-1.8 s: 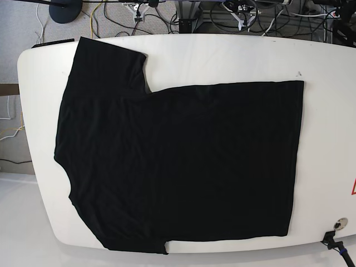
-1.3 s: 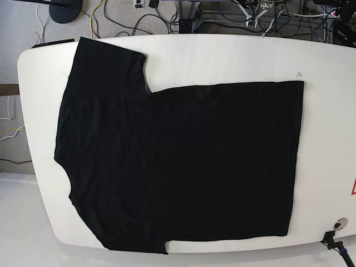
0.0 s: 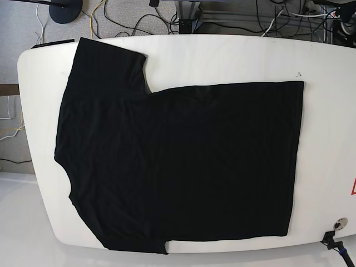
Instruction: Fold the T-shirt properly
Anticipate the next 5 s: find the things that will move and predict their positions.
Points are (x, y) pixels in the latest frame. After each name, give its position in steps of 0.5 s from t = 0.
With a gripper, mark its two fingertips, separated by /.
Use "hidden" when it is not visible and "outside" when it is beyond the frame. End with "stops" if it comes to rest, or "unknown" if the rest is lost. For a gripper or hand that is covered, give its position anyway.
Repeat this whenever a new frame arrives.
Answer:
robot's left gripper: outside outside (259, 9)/(258, 9) (266, 61)/(265, 60) (298, 76)/(297, 75) (299, 85)/(294, 83) (306, 92)/(297, 89) (304, 96)/(300, 94) (299, 93)/(288, 89) (315, 102)/(299, 97) (307, 92)/(291, 87)
robot's right gripper: outside outside outside (83, 38)/(83, 38) (56, 66)/(55, 66) (54, 73)/(46, 74) (53, 78)/(46, 78) (61, 71)/(53, 72) (68, 68)/(57, 70) (67, 70)/(56, 71) (65, 74)/(54, 76)

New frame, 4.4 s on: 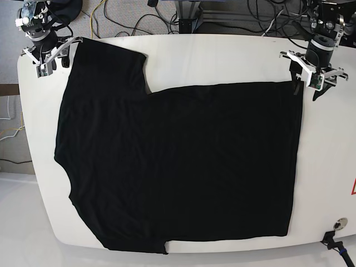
robot's left gripper: (314, 101)/(298, 96) (307, 92)/(291, 86) (315, 91)/(300, 88) (310, 96)/(296, 95) (309, 96)/(295, 94) (305, 96)/(295, 95) (299, 95)/(299, 95) stops
robot's right gripper: (67, 68)/(56, 70) (65, 74)/(54, 76) (64, 75)/(54, 76) (65, 74)/(54, 75) (65, 72)/(55, 74) (66, 72)/(56, 74) (67, 72)/(56, 73) (70, 68)/(60, 69) (78, 66)/(67, 68) (81, 71)/(71, 72) (80, 74)/(74, 75)

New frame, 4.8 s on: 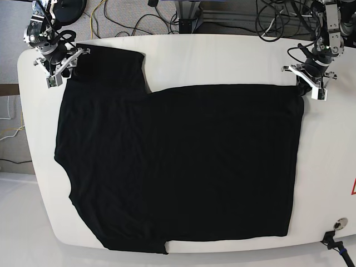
black T-shirt: (170, 155) (167, 148) (163, 141) (161, 138) (161, 140) (163, 157) (164, 162) (164, 164) stops
robot's left gripper: (299, 94)/(299, 94) (298, 90)/(298, 90) (300, 82)/(299, 82) (303, 80)/(303, 79) (311, 94)/(310, 94) (319, 129)/(318, 129) (304, 152)/(304, 152) (296, 167)/(296, 167) (298, 166)/(297, 166) (305, 173)/(289, 170) (297, 161)/(286, 160)
robot's right gripper: (80, 73)/(70, 74) (78, 70)/(78, 71) (62, 52)/(62, 52) (55, 47)/(55, 47) (49, 70)/(48, 70) (49, 115)/(49, 115) (62, 137)/(62, 137) (70, 151)/(69, 152) (75, 158)/(74, 158) (79, 160)/(68, 164) (74, 158)/(70, 159)

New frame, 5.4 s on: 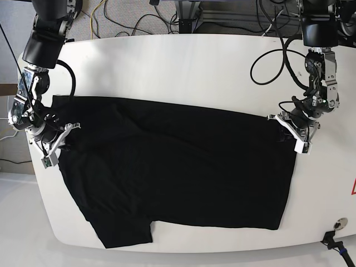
black T-shirt: (164, 165) (165, 163) (172, 148) (182, 135) (190, 126) stops
robot's left gripper: (278, 141)/(278, 141) (277, 132)/(277, 132) (282, 108)/(282, 108) (296, 81)/(296, 81) (306, 88)/(306, 88) (312, 101)/(311, 101) (315, 99)/(313, 99) (317, 99)/(314, 99) (316, 93)/(313, 93) (317, 97)/(314, 97) (325, 119)/(321, 119)
robot's right gripper: (73, 149)/(73, 149) (77, 118)/(77, 118) (86, 100)/(86, 100) (70, 87)/(70, 87) (73, 98)/(73, 98) (76, 107)/(76, 107) (75, 113)/(75, 113) (74, 113)/(74, 113) (74, 105)/(74, 105) (75, 107)/(75, 107) (75, 120)/(75, 120)

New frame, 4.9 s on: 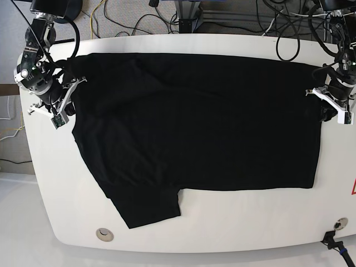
robot's left gripper: (325, 121)/(322, 121) (329, 130)/(325, 130) (337, 155)/(333, 156) (331, 188)/(325, 190) (330, 198)/(323, 201) (328, 194)/(321, 197) (326, 187)/(319, 189) (326, 184)/(319, 186) (325, 179)/(318, 182) (323, 173)/(315, 176) (322, 177)/(314, 179)
robot's right gripper: (73, 115)/(73, 115) (81, 137)/(79, 138) (88, 159)/(75, 163) (86, 187)/(75, 188) (94, 188)/(82, 188) (99, 192)/(88, 191) (104, 190)/(92, 189) (100, 185)/(88, 183) (98, 183)/(87, 181) (104, 179)/(93, 177) (100, 173)/(89, 170)

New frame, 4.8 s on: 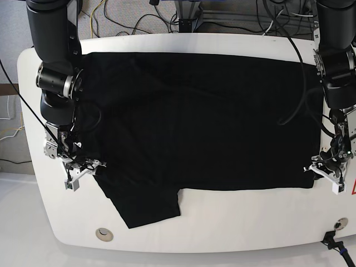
black T-shirt: (190, 126) (190, 126) (190, 126) (190, 126) (190, 126) (190, 126) (190, 126) (190, 126) (190, 126) (189, 129) (187, 134)
robot's left gripper: (323, 178)/(315, 180) (320, 176)/(313, 177) (320, 176)/(313, 177) (320, 170)/(313, 172) (319, 169)/(312, 171) (319, 168)/(311, 170) (323, 160)/(315, 161) (320, 159)/(312, 160) (315, 160)/(308, 161) (310, 161)/(309, 161) (313, 189)/(313, 189)
robot's right gripper: (100, 174)/(89, 171) (100, 173)/(89, 170) (102, 174)/(93, 171) (100, 172)/(100, 172) (100, 172)/(100, 172) (100, 171)/(100, 171) (101, 170)/(100, 170) (102, 170)/(101, 170) (102, 170)/(101, 170) (102, 169)/(102, 169) (88, 178)/(87, 178)

